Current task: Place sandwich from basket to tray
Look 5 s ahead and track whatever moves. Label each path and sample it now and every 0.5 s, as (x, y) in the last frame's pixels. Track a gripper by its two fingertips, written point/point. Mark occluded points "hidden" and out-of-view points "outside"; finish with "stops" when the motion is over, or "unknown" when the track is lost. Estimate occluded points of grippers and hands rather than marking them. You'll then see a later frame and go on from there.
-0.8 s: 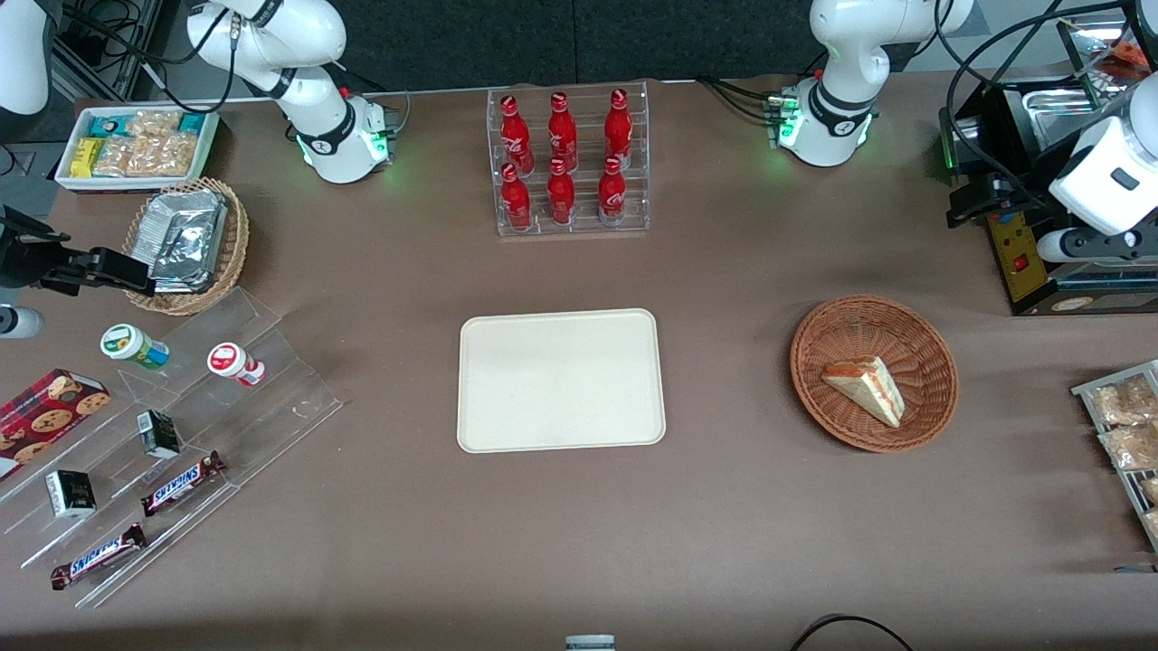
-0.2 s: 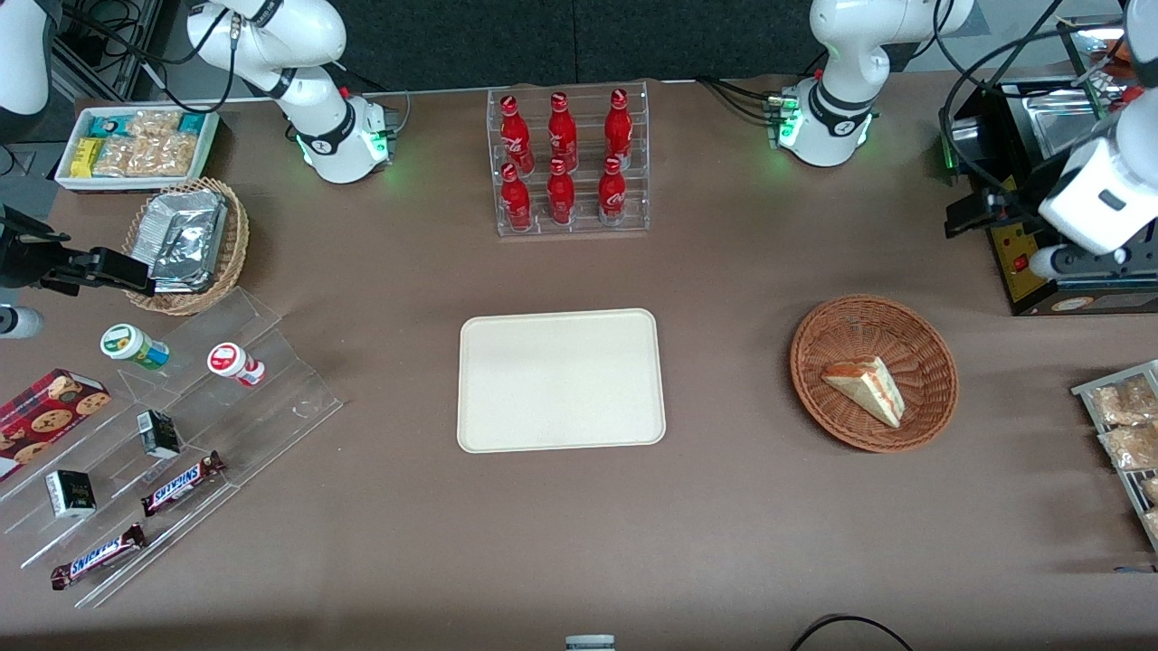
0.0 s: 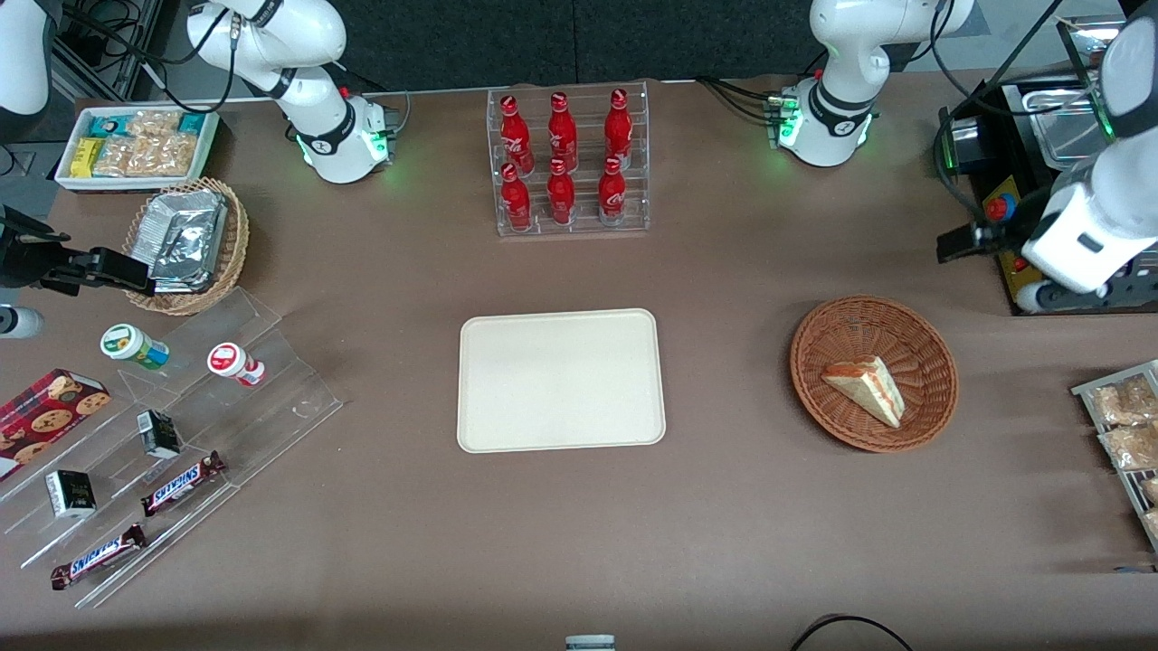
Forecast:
triangular sandwich: (868, 389) (868, 389) (868, 389) (868, 389) (868, 389) (868, 389) (868, 391) (852, 387) (809, 371) (748, 366) (677, 366)
gripper: (942, 255)/(1012, 247) (917, 314)/(972, 289) (881, 363)/(916, 326) (852, 381)/(882, 342) (854, 386)/(880, 345) (860, 394)/(885, 353) (857, 389)/(875, 359) (867, 385)/(874, 374) (835, 347)/(843, 341) (711, 327)/(720, 324) (610, 321)/(618, 320)

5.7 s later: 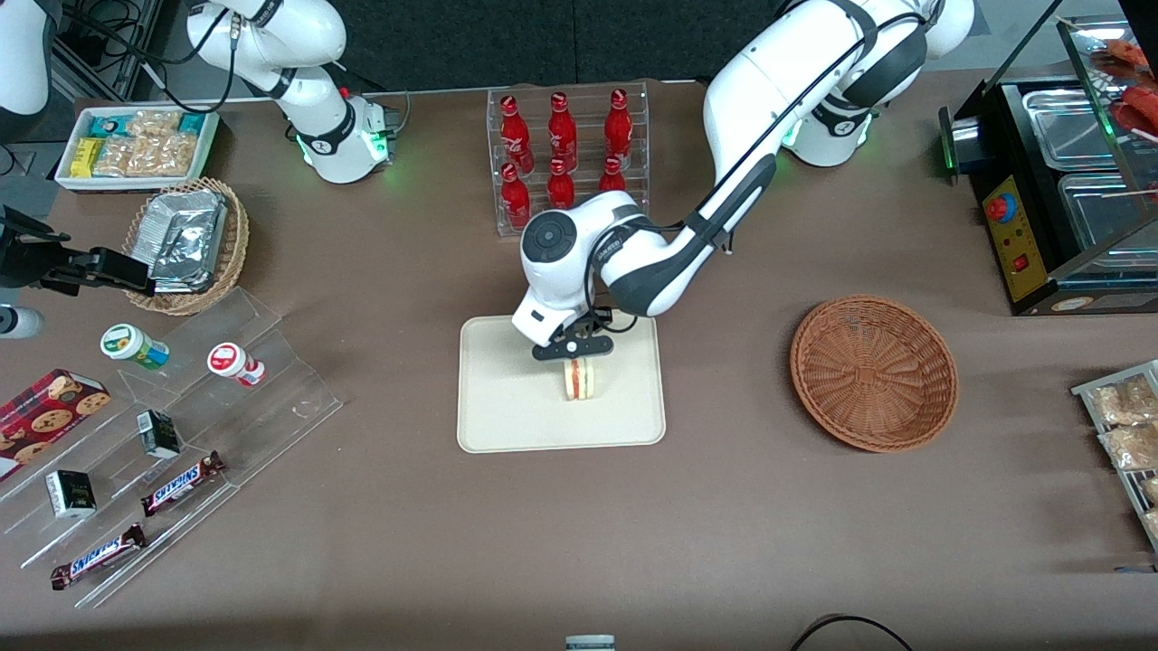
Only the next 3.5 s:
gripper: (574, 338)/(582, 337) (579, 349)/(588, 348) (561, 359)/(604, 351) (635, 344)/(691, 322) (772, 302)/(838, 283) (869, 254)/(938, 245) (939, 220)/(1008, 212) (979, 211)/(1049, 200)

